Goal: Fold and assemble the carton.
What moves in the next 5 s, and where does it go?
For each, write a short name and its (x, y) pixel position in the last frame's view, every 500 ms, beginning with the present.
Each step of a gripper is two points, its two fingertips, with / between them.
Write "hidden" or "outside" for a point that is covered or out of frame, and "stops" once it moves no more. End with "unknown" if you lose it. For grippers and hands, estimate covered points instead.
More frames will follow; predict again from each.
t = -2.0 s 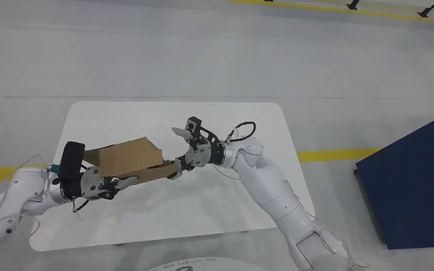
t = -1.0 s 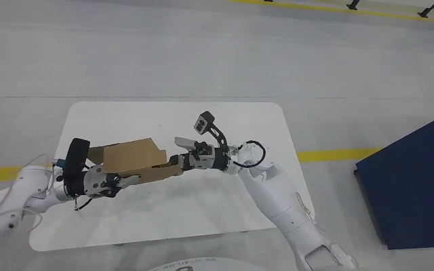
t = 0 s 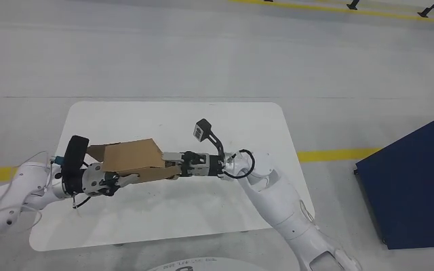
brown cardboard carton: (133, 161) (132, 161) (126, 156) (124, 144) (130, 140) (128, 145) (125, 147) (124, 149) (125, 152) (120, 150) (113, 145)
robot's left gripper: (142, 175)/(142, 175) (141, 176)/(141, 177) (133, 169)/(133, 170) (136, 153)/(136, 154) (146, 149)/(147, 150) (147, 156)/(147, 157) (144, 156)/(144, 157) (146, 160)/(146, 161) (147, 165)/(147, 165) (132, 163)/(132, 164) (123, 156)/(123, 157)
robot's right gripper: (163, 155)/(163, 169) (151, 164)/(155, 181) (175, 140)/(166, 163) (180, 142)/(167, 169) (159, 136)/(157, 166) (152, 137)/(154, 168) (156, 135)/(158, 168) (147, 147)/(156, 180) (150, 143)/(158, 176) (174, 133)/(169, 168) (164, 146)/(163, 182)

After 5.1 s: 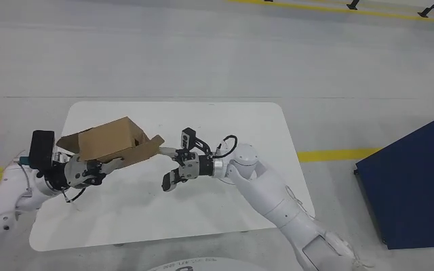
brown cardboard carton: (111, 144) (115, 145) (117, 146) (119, 149) (119, 145) (122, 146) (128, 153) (130, 155) (127, 153) (130, 154) (134, 165)
robot's left gripper: (125, 157)/(125, 158) (132, 161)/(132, 162) (132, 161)/(132, 162) (134, 166)/(134, 167) (129, 155)/(129, 155) (138, 160)/(138, 161) (143, 163)/(143, 164) (145, 168)/(145, 169) (141, 166)/(141, 167) (146, 166)/(146, 167) (150, 179)/(150, 180)
robot's right gripper: (158, 148)/(159, 183) (149, 150)/(150, 188) (157, 148)/(154, 187) (157, 144)/(153, 183) (181, 143)/(163, 180) (154, 139)/(149, 177) (147, 153)/(151, 192) (155, 146)/(158, 185) (180, 134)/(170, 173) (174, 138)/(168, 176) (215, 128)/(195, 163)

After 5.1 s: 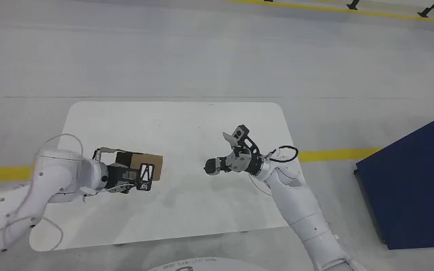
brown cardboard carton: (135, 167) (153, 166) (156, 168) (159, 171) (161, 171) (161, 171) (161, 171) (164, 172) (170, 173) stops
robot's left gripper: (145, 179)/(145, 179) (155, 177)/(154, 182) (168, 146)/(164, 189) (128, 135)/(138, 178) (93, 156)/(108, 194) (90, 157)/(105, 194) (91, 156)/(108, 191) (89, 155)/(106, 187) stops
robot's right gripper: (225, 132)/(203, 164) (244, 144)/(219, 173) (240, 143)/(218, 174) (219, 135)/(203, 169) (178, 157)/(182, 185) (149, 180)/(150, 180) (148, 176)/(148, 176) (153, 171)/(153, 171) (162, 172)/(162, 172) (164, 172)/(164, 172) (167, 173)/(167, 173)

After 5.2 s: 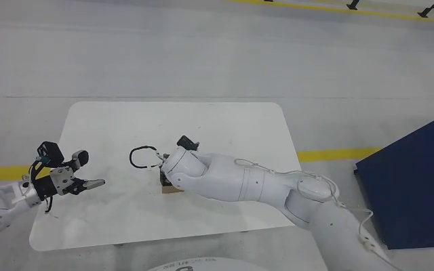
brown cardboard carton: (174, 173) (174, 171) (174, 170) (176, 170) (178, 169) (181, 168) (182, 167) (182, 167) (182, 167) (182, 164) (181, 159)
robot's right gripper: (167, 173)/(167, 173) (167, 166)/(167, 166) (167, 166)/(167, 166) (166, 167)/(166, 167) (172, 167)/(172, 167) (183, 164)/(184, 164) (183, 160)/(184, 161) (183, 160)/(184, 161) (182, 160)/(182, 160) stops

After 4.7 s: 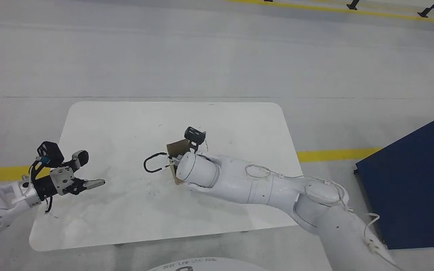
brown cardboard carton: (182, 163) (180, 157) (177, 154) (173, 150) (172, 154) (172, 158) stops
robot's right gripper: (180, 160)/(180, 160) (182, 161)/(182, 161) (182, 162)/(182, 162) (174, 156)/(175, 156) (175, 163)/(175, 163) (175, 163)/(176, 164) (171, 149)/(171, 149) (177, 152)/(178, 152) (186, 143)/(187, 143) (177, 154)/(178, 154) (176, 155)/(176, 155)

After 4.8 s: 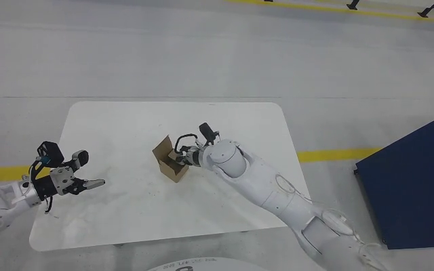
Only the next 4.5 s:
robot's left gripper: (88, 153)/(106, 184) (115, 157)/(132, 187) (140, 155)/(158, 173) (152, 152)/(170, 178) (150, 146)/(168, 168) (153, 149)/(174, 170) (152, 147)/(173, 169) (146, 141)/(167, 162) (145, 144)/(165, 167) (145, 148)/(163, 173)
robot's right gripper: (177, 154)/(177, 155) (178, 155)/(178, 156) (178, 155)/(178, 156) (178, 155)/(178, 156) (178, 155)/(178, 156) (178, 155)/(178, 156) (178, 154)/(178, 154) (187, 161)/(191, 168) (180, 152)/(187, 172) (173, 151)/(183, 170)

